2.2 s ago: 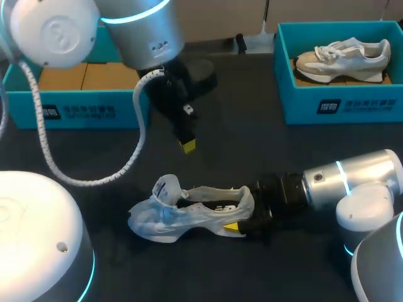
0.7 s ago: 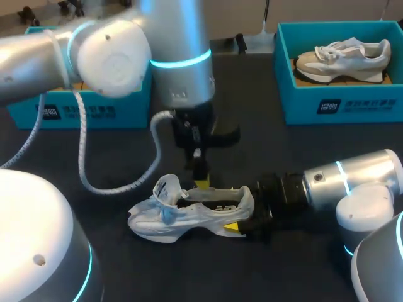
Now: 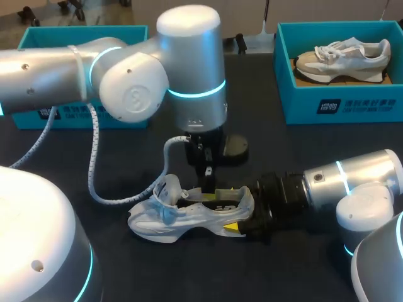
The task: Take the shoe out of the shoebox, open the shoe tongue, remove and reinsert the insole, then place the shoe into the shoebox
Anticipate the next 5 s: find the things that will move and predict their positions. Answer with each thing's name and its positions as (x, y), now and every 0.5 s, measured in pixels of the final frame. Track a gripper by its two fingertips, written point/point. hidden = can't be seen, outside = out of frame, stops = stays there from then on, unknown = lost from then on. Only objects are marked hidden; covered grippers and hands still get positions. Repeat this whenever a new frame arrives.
robot's left gripper: (211, 198)/(211, 198) (213, 205)/(213, 205) (208, 211)/(208, 212) (204, 220)/(204, 220) (199, 225)/(199, 226) (196, 215)/(196, 228) (193, 211)/(193, 215) (195, 210)/(195, 211) (194, 203)/(194, 203) (193, 204)/(193, 204) (196, 210)/(196, 213)

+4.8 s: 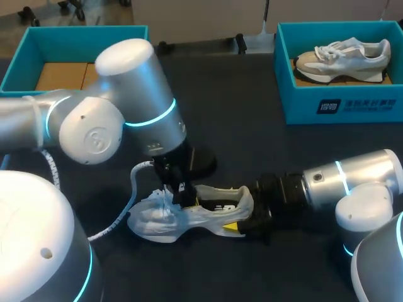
black and blue insole: (198, 208) (198, 208) (198, 208) (198, 208) (198, 208) (199, 207) (199, 205) (199, 199) (203, 192) (213, 189) (216, 189)
robot's left gripper: (195, 209)/(195, 209) (197, 218)/(197, 219) (198, 217)/(197, 225) (196, 210)/(197, 218) (193, 207)/(193, 211) (196, 206)/(196, 208) (201, 203)/(201, 206) (194, 197)/(194, 199) (200, 194)/(200, 196) (216, 185)/(217, 192) (221, 174)/(226, 198)

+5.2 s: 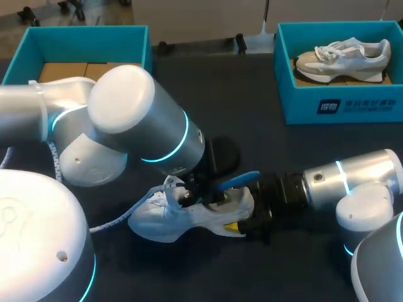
black and blue insole: (217, 189) (217, 191) (218, 191) (219, 191) (229, 182) (246, 167) (262, 152) (264, 133) (260, 121) (234, 102) (220, 95)
robot's left gripper: (219, 175)/(223, 196) (216, 179)/(220, 199) (218, 181)/(223, 199) (218, 182)/(224, 199) (224, 187)/(225, 188) (246, 172)/(247, 173) (277, 153)/(277, 155) (275, 133)/(275, 134) (274, 121)/(274, 123) (247, 99)/(246, 101) (233, 91)/(233, 93)

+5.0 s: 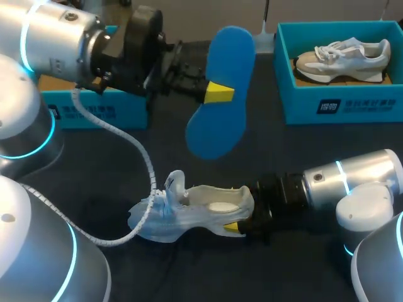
black and blue insole: (220, 95) (190, 90) (178, 82) (161, 80) stops
robot's left gripper: (233, 91)/(233, 93) (203, 86)/(202, 88) (187, 75)/(186, 77) (169, 73)/(168, 75) stops
robot's right gripper: (224, 227)/(222, 202) (224, 227)/(222, 202) (224, 227)/(222, 202) (224, 227)/(222, 202) (234, 228)/(232, 198) (247, 220)/(244, 190) (249, 215)/(246, 183) (247, 213)/(244, 181) (244, 212)/(242, 179) (240, 213)/(239, 181) (228, 204)/(223, 172)

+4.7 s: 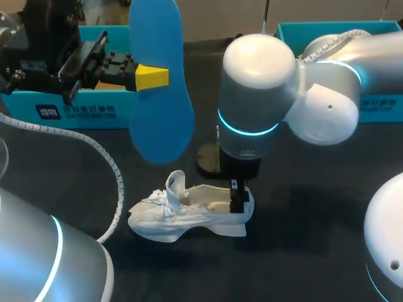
white sneaker: (190, 213) (190, 213) (190, 213) (190, 213) (191, 209) (193, 197) (199, 187) (205, 180) (211, 178) (216, 182) (222, 188)
robot's right gripper: (235, 211)/(233, 179) (222, 202)/(216, 170) (215, 210)/(210, 179) (211, 203)/(209, 191) (209, 197)/(209, 196) (214, 186)/(214, 185) (220, 182)/(220, 181) (224, 173)/(225, 172) (225, 175)/(227, 174) (227, 182)/(228, 182) (232, 188)/(233, 188)

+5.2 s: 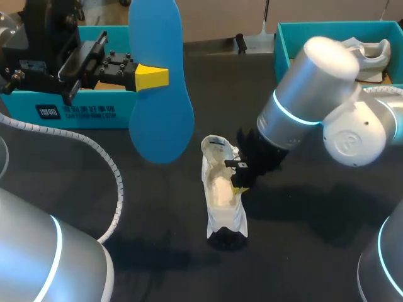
black and blue insole: (161, 81) (161, 81) (161, 81) (160, 80) (160, 79) (161, 75) (163, 69) (162, 76) (176, 84) (186, 89) (189, 94)
robot's left gripper: (169, 74)/(168, 76) (169, 74)/(168, 76) (169, 74)/(168, 76) (169, 74)/(168, 76) (169, 74)/(168, 76) (172, 78)/(171, 80) (173, 70)/(172, 73) (171, 76)/(171, 79) (181, 90)/(181, 92) (189, 95)/(189, 97) (196, 106)/(195, 107)
robot's right gripper: (234, 192)/(235, 192) (229, 195)/(235, 195) (226, 178)/(250, 183) (235, 155)/(255, 168) (258, 135)/(268, 154) (262, 114)/(267, 137) (259, 110)/(265, 133) (260, 87)/(262, 113) stops

